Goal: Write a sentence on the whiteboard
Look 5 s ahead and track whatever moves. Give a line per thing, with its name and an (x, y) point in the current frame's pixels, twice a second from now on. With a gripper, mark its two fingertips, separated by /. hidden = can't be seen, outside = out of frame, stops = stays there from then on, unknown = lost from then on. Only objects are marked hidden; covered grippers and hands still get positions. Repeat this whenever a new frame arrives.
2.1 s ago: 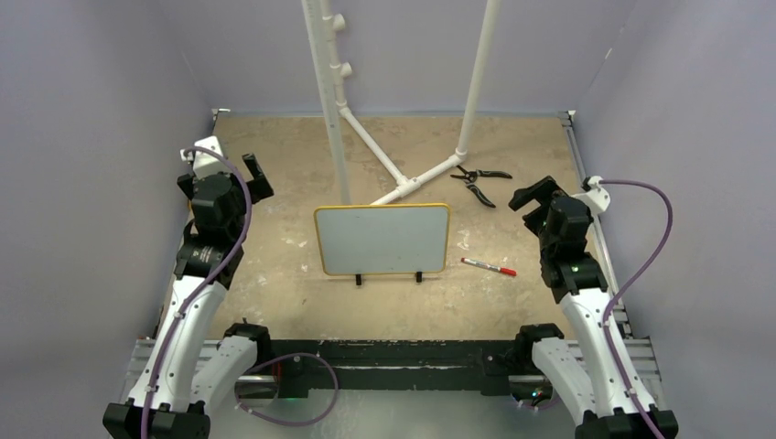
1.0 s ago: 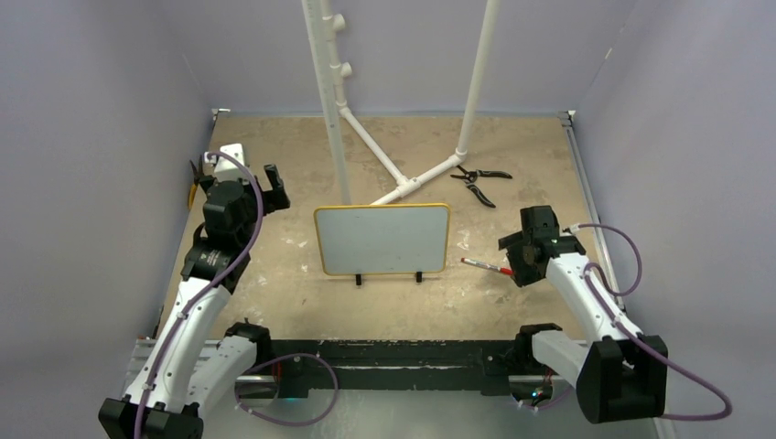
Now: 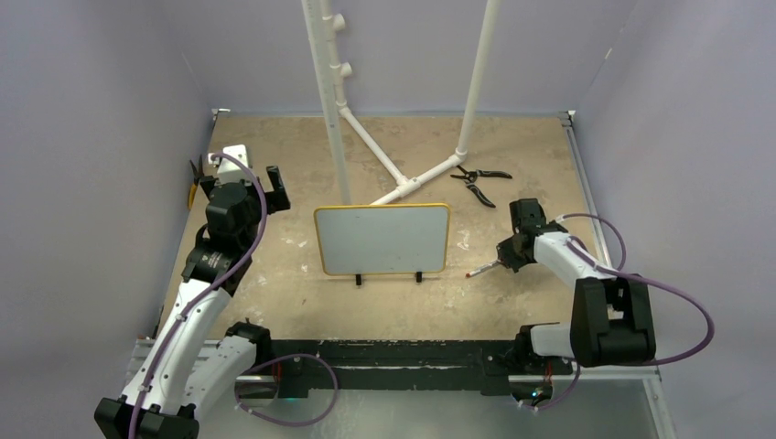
white marker pen: (489, 267) (473, 250) (434, 225) (398, 222) (386, 226) (387, 225) (387, 218) (382, 205) (378, 198) stops
red marker cap: hidden hidden (412, 192) (393, 201) (380, 206) (379, 205) (373, 200) (361, 189) (352, 184) stops
robot's left gripper: (236, 186)/(279, 181) (241, 179)/(284, 178) (316, 155)/(344, 172) (375, 191)/(390, 206) (378, 188)/(387, 194) (378, 193)/(385, 197) (374, 182)/(376, 183) (362, 173)/(363, 174) (350, 171)/(350, 172) stops
robot's right gripper: (503, 260)/(503, 260) (513, 198)/(513, 199) (440, 184)/(440, 184) (393, 210)/(393, 210) (379, 212)/(379, 212) (377, 208)/(378, 208) (380, 221)/(396, 194) (391, 219)/(395, 199) (389, 217)/(389, 201) (386, 214)/(386, 205) (385, 209)/(385, 206)

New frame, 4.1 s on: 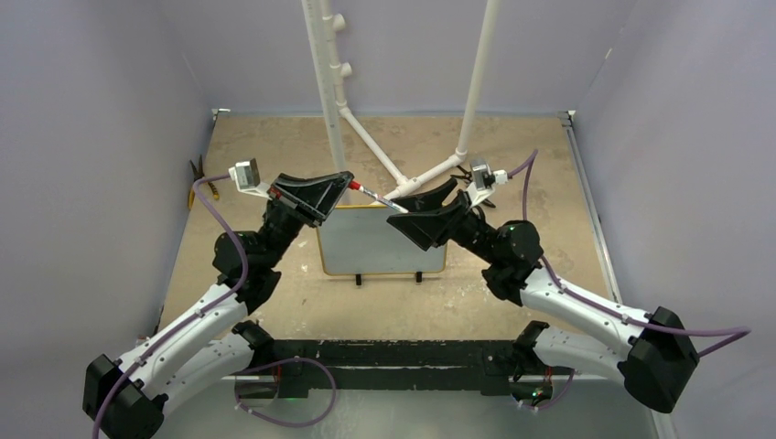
white marker pen: (377, 198) (378, 199) (378, 200) (381, 200) (383, 200) (381, 201) (382, 202) (390, 194) (405, 184) (412, 184) (416, 185)
red marker cap: (352, 184) (352, 185) (352, 185) (349, 181) (349, 179) (349, 183) (339, 182) (315, 170) hidden hidden hidden
robot's left gripper: (349, 171)/(349, 172) (350, 172)/(350, 173) (350, 174)/(351, 175) (352, 175)/(353, 178) (358, 174)/(360, 180) (356, 170)/(356, 171) (355, 176)/(355, 177) (311, 153)/(312, 153) (281, 167)/(285, 166) (294, 235)/(298, 233) (309, 262)/(313, 261)
robot's right gripper: (389, 216)/(389, 202) (386, 213)/(386, 205) (385, 208)/(385, 206) (386, 205)/(386, 204) (387, 204)/(387, 203) (386, 205)/(386, 204) (389, 211)/(390, 209) (398, 208)/(398, 207) (416, 197)/(417, 196) (426, 197)/(427, 195) (426, 198)/(428, 197)

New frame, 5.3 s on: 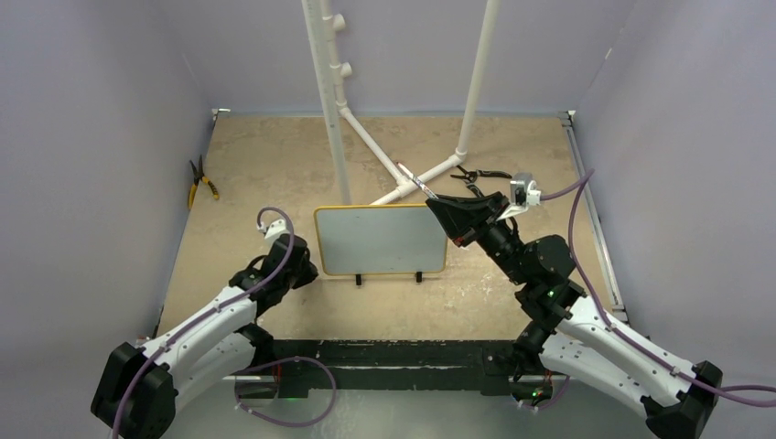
white marker pen: (420, 183) (417, 186) (409, 199) (389, 227) (385, 242) (366, 257) (350, 254) (349, 240) (348, 236) (349, 241) (349, 244)
robot's left gripper: (310, 269)/(314, 267) (303, 270)/(319, 263) (286, 240)/(316, 230) (274, 206)/(307, 202) (290, 195)/(320, 200) (308, 196)/(329, 203) (317, 200)/(334, 206) stops
robot's right gripper: (429, 197)/(431, 196) (426, 198)/(427, 196) (421, 204)/(422, 203) (393, 235)/(394, 233) (391, 252)/(393, 251) (366, 263)/(369, 262) (349, 257)/(352, 255) (347, 242)/(350, 241) (347, 236)/(350, 235) (349, 243)/(352, 242) (350, 249)/(352, 248)

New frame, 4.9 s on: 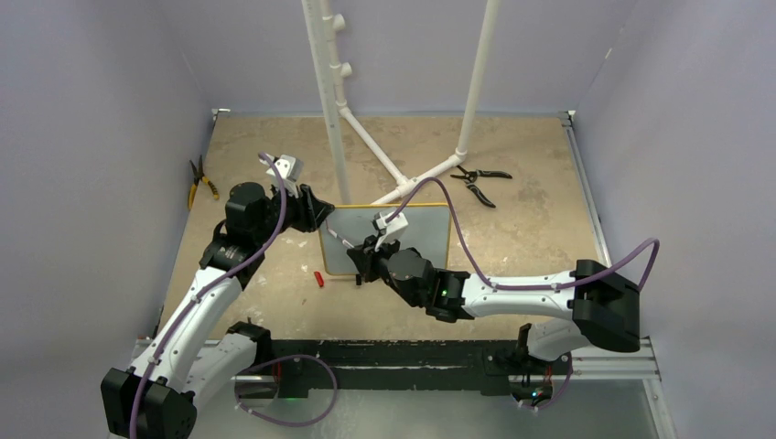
white marker pen: (349, 245) (350, 239) (349, 237) (348, 235) (352, 232) (354, 233) (352, 237) (350, 239) (352, 240) (358, 243) (366, 239)
robot's right gripper: (350, 248)/(352, 247) (351, 243)/(353, 242) (349, 240)/(351, 239) (348, 238)/(350, 236) (353, 236)/(355, 235) (356, 238)/(359, 237) (353, 241)/(356, 240) (350, 242)/(353, 241) (352, 243)/(354, 242) (361, 246)/(364, 246) (367, 245)/(369, 244)

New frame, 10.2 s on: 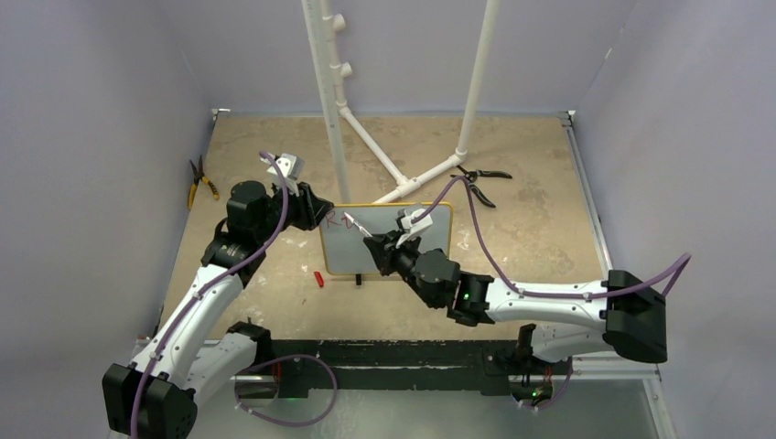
white marker pen: (365, 232) (365, 234) (372, 233) (375, 237) (375, 239) (375, 241) (377, 243) (377, 244) (380, 242) stops
robot's right gripper: (366, 237)/(369, 235) (366, 237)/(368, 236) (373, 236)/(376, 235) (376, 241)/(378, 240) (377, 241)/(379, 240) (375, 244)/(378, 243) (378, 246)/(380, 245) (375, 248)/(377, 247) (380, 244)/(382, 243) (381, 247)/(383, 246) (386, 246)/(389, 245)

